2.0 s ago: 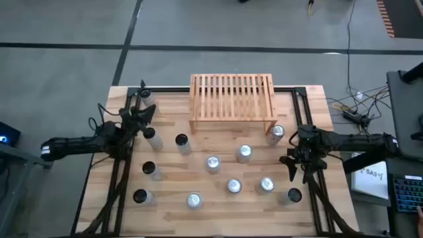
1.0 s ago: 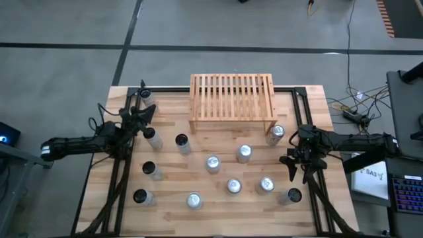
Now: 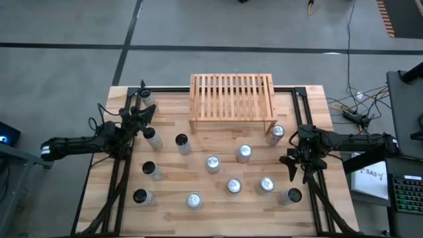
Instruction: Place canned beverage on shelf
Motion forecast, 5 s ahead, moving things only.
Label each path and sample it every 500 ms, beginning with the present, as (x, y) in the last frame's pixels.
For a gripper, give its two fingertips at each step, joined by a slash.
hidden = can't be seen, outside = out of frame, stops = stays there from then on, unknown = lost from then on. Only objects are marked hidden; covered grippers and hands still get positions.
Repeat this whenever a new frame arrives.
silver and red beverage can: (275, 135) (275, 135) (275, 135) (280, 129) stops
robot's left gripper: (157, 106)/(157, 106) (157, 106)/(157, 106) (157, 106)/(157, 106) (157, 106)/(157, 106) (157, 106)/(157, 106) (157, 107)/(157, 107) (155, 98)/(155, 98) (173, 112)/(173, 112) (193, 134)/(193, 134) (207, 151)/(207, 151) (210, 164)/(210, 164)
robot's right gripper: (301, 184)/(291, 182) (300, 184)/(290, 182) (270, 168)/(265, 159) (263, 156)/(261, 147) (262, 153)/(261, 151) (270, 151)/(265, 150) (276, 134)/(270, 128) (268, 123)/(268, 115) (263, 119)/(265, 109) (259, 120)/(262, 111) (253, 122)/(257, 112)

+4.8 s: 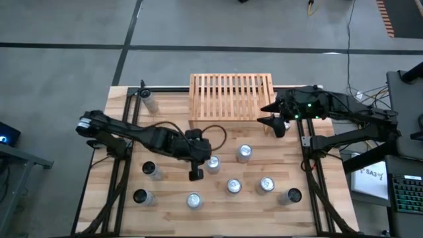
silver and red beverage can: (213, 165) (213, 165) (213, 165) (213, 165) (213, 165) (213, 165) (213, 165) (213, 165) (213, 165) (214, 165) (214, 153)
robot's left gripper: (209, 159)/(209, 159) (212, 166)/(212, 166) (213, 157)/(215, 169) (216, 153)/(218, 170) (212, 151)/(216, 167) (213, 155)/(214, 172) (212, 154)/(214, 170) (213, 153)/(215, 169) (213, 156)/(215, 171) (215, 159)/(217, 172) (217, 154)/(217, 167)
robot's right gripper: (256, 120)/(259, 111) (248, 126)/(251, 117) (253, 132)/(255, 123) (261, 131)/(263, 122) stops

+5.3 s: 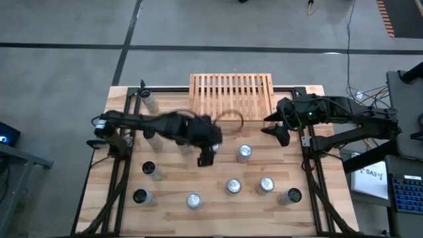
silver and red beverage can: (214, 145) (217, 107) (212, 97) (214, 101) stops
robot's left gripper: (214, 134)/(216, 148) (212, 90)/(218, 101) (207, 88)/(215, 99) (212, 95)/(218, 106) (212, 94)/(219, 105) stops

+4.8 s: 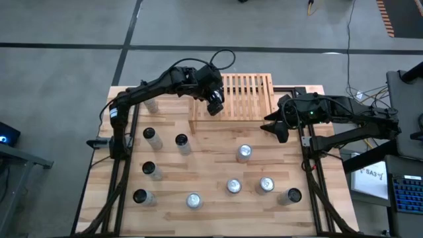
robot's left gripper: (212, 92)/(219, 103) (212, 91)/(219, 102) (209, 86)/(218, 100) (200, 74)/(211, 88) (187, 83)/(194, 98) (190, 89)/(193, 96) (198, 105)/(199, 105) (203, 104)/(203, 104) stops
robot's right gripper: (260, 128)/(263, 120) (260, 127)/(263, 119) (260, 127)/(263, 119) (254, 115)/(259, 105) (237, 103)/(243, 92) (231, 85)/(238, 74) (226, 86)/(232, 81) (227, 93)/(227, 93) (223, 94)/(223, 94) (220, 101)/(220, 101) (223, 96)/(223, 96)

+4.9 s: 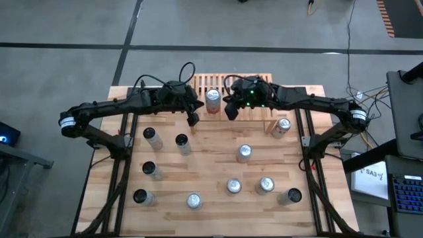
silver and red beverage can: (213, 101) (213, 101) (213, 100) (213, 99) (213, 97) (213, 94) (213, 94) (212, 92) (212, 89) stops
robot's left gripper: (203, 105)/(203, 105) (203, 105)/(203, 105) (208, 112)/(208, 112) (212, 109)/(212, 109) (213, 105)/(213, 105) (214, 103)/(214, 103) (214, 103)/(214, 103) (214, 99)/(214, 99) (212, 96)/(212, 96) (205, 92)/(205, 92) (207, 103)/(207, 103)
robot's right gripper: (223, 99)/(223, 99) (222, 96)/(222, 96) (228, 89)/(228, 89) (229, 90)/(229, 90) (229, 89)/(229, 89) (229, 89)/(229, 89) (229, 89)/(229, 89) (229, 89)/(229, 89) (229, 89)/(229, 89) (226, 110)/(226, 110) (226, 149)/(226, 149)

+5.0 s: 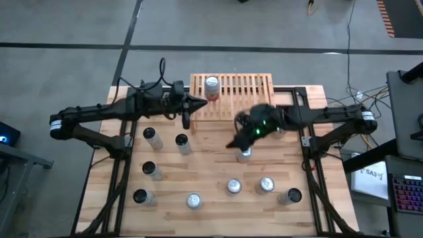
robot's left gripper: (207, 103)/(207, 103) (206, 125)/(206, 125) (208, 128)/(208, 128) (207, 130)/(207, 130) (207, 132)/(207, 132) (207, 132)/(207, 132) (208, 129)/(208, 129) (184, 135)/(184, 135) (178, 137)/(179, 137) (177, 133)/(187, 141) (178, 132)/(189, 143)
robot's right gripper: (226, 149)/(226, 149) (244, 178)/(244, 178) (254, 167)/(254, 167) (254, 167)/(254, 167) (250, 169)/(251, 168) (247, 168)/(248, 167) (247, 159)/(247, 158) stops

